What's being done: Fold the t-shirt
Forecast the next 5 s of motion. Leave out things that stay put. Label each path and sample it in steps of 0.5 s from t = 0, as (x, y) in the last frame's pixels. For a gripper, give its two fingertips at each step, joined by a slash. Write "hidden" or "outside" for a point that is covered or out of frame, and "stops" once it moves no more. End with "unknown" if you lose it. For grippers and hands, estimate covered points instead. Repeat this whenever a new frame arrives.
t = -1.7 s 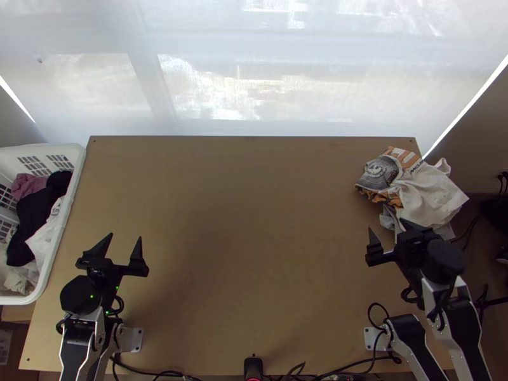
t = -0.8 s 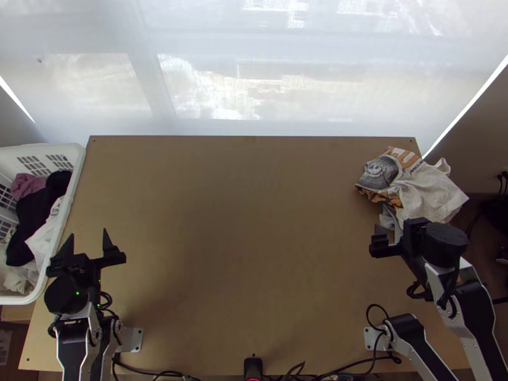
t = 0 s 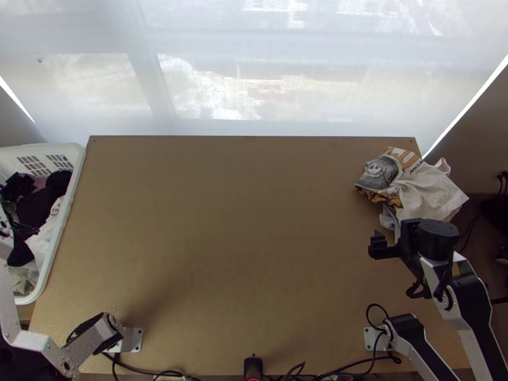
white t-shirt: (45, 237) (45, 237) (45, 237) (45, 237) (44, 235) (47, 217) (70, 192) (154, 187) (205, 215) (228, 228) (238, 232)
robot's left gripper: outside/(21, 183) (1, 224)/(22, 202) (23, 244)/(44, 225) (42, 241)/(50, 234) (47, 227)/(47, 227) (21, 172)/(21, 172) (41, 98)/(41, 98) (148, 117)/(148, 117) (254, 173)/(254, 173) (312, 214)/(321, 227) (270, 177)/(294, 202)
robot's right gripper: (372, 230)/(406, 225) (373, 230)/(407, 225) (375, 237)/(409, 231) (378, 245)/(411, 239) (380, 248)/(414, 242) (379, 246)/(413, 241) (377, 244)/(411, 237) (378, 245)/(413, 238) (380, 244)/(415, 237) (389, 242)/(425, 235) (384, 238)/(419, 229)

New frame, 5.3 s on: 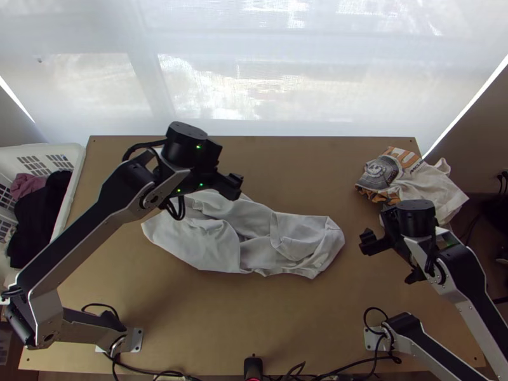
robot's left gripper: (216, 164)/(242, 180) (178, 178)/(204, 189) (167, 184)/(193, 193) (158, 186)/(184, 194) (160, 191)/(186, 199) (167, 203)/(192, 212) (179, 206)/(202, 214) (183, 203)/(203, 211) (191, 202)/(202, 206) (198, 205)/(198, 205) (195, 194)/(195, 194)
robot's right gripper: (362, 228)/(395, 214) (307, 238)/(330, 214) (276, 260)/(292, 234) (276, 253)/(283, 241) (284, 238)/(284, 237) (290, 220)/(290, 220) (296, 212)/(296, 212) (304, 210)/(304, 209) (308, 211)/(309, 210) stops

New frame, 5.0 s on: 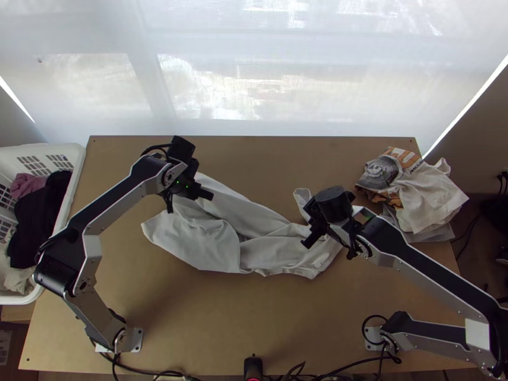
white t-shirt: (240, 229) (240, 228) (240, 229) (240, 229) (240, 229) (240, 229) (240, 226) (239, 220) (237, 209) (226, 178) (230, 191)
robot's left gripper: (195, 194)/(195, 194) (187, 193)/(187, 193) (191, 198)/(205, 204) (177, 195)/(198, 202) (173, 200)/(193, 209) (179, 193)/(198, 201) (191, 195)/(191, 195) (184, 176)/(184, 176) (160, 141)/(160, 141) (103, 94)/(103, 94) (12, 81)/(12, 81)
robot's right gripper: (310, 210)/(311, 209) (311, 210)/(311, 210) (313, 212)/(313, 212) (314, 214)/(314, 213) (315, 215)/(316, 215) (317, 216)/(317, 215) (318, 214)/(319, 213) (320, 198)/(320, 198) (323, 158)/(324, 158) (366, 113)/(367, 113) (419, 104)/(420, 104)

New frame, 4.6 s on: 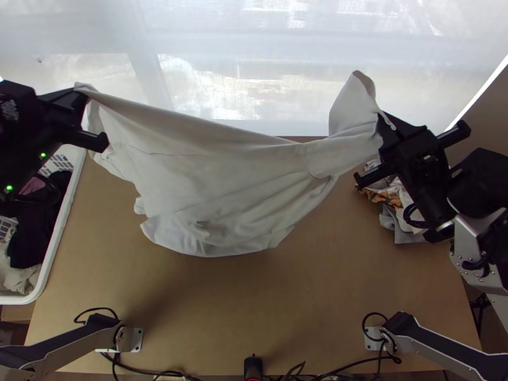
white t-shirt: (224, 172) (231, 196) (238, 220) (249, 230) (257, 236) (259, 231) (258, 231) (258, 231) (258, 231) (259, 225) (261, 209)
robot's left gripper: (87, 86)/(87, 86) (10, 93)/(10, 93) (121, 143)/(121, 143) (187, 183)/(187, 183) (199, 172)/(199, 172) (217, 153)/(217, 153) (210, 171)/(229, 178) (208, 187)/(228, 194) (210, 191)/(229, 198) (217, 198)/(223, 200) (219, 177)/(219, 177)
robot's right gripper: (378, 108)/(379, 107) (426, 108)/(427, 107) (381, 146)/(382, 145) (332, 169)/(333, 169) (354, 173)/(354, 172) (364, 173)/(364, 173) (363, 174)/(364, 174) (362, 173)/(363, 173) (364, 173)/(365, 173) (366, 175)/(366, 174) (369, 173)/(370, 173)

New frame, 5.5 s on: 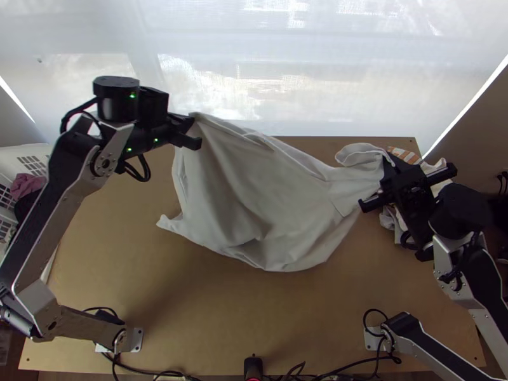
white t-shirt: (263, 193) (264, 191) (265, 189) (259, 175) (239, 156) (234, 162) (251, 163) (277, 186) (259, 187) (254, 194) (246, 188)
robot's left gripper: (194, 120)/(194, 120) (130, 70)/(130, 70) (76, 67)/(76, 67) (109, 79)/(109, 79) (151, 130)/(151, 130) (98, 71)/(98, 71) (66, 55)/(66, 55) (127, 122)/(127, 122) (80, 90)/(80, 90) (175, 111)/(175, 111) (171, 93)/(171, 93)
robot's right gripper: (381, 149)/(382, 149) (415, 118)/(416, 118) (489, 78)/(490, 78) (468, 114)/(469, 113) (457, 123)/(458, 123) (456, 126)/(457, 125) (481, 118)/(482, 117) (483, 118)/(484, 118) outside (401, 113)/(402, 112) (340, 110)/(340, 109)

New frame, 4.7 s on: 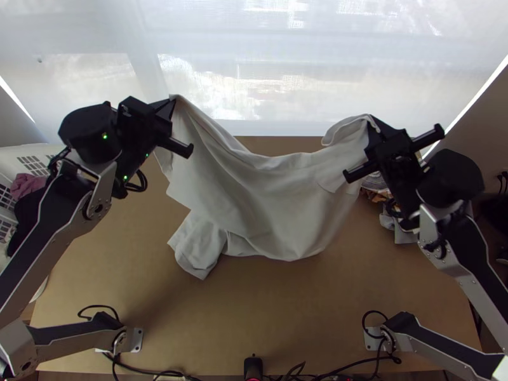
white t-shirt: (252, 196) (241, 183) (242, 189) (242, 193) stops
robot's left gripper: (176, 97)/(176, 97) (172, 99)/(172, 99) (178, 115)/(178, 115) (178, 119)/(178, 119) (177, 124)/(177, 124) (183, 129)/(183, 129) (183, 129)/(183, 129) (179, 130)/(179, 130) (175, 129)/(175, 129) (168, 129)/(168, 129) (164, 129)/(164, 129)
robot's right gripper: (363, 112)/(364, 112) (332, 111)/(333, 111) (315, 127)/(316, 126) (288, 136)/(315, 117) (293, 146)/(318, 128) (295, 150)/(319, 140) (269, 160)/(291, 151) (230, 221)/(248, 198) (207, 257)/(218, 227) (194, 283)/(200, 252) (195, 285)/(199, 262)

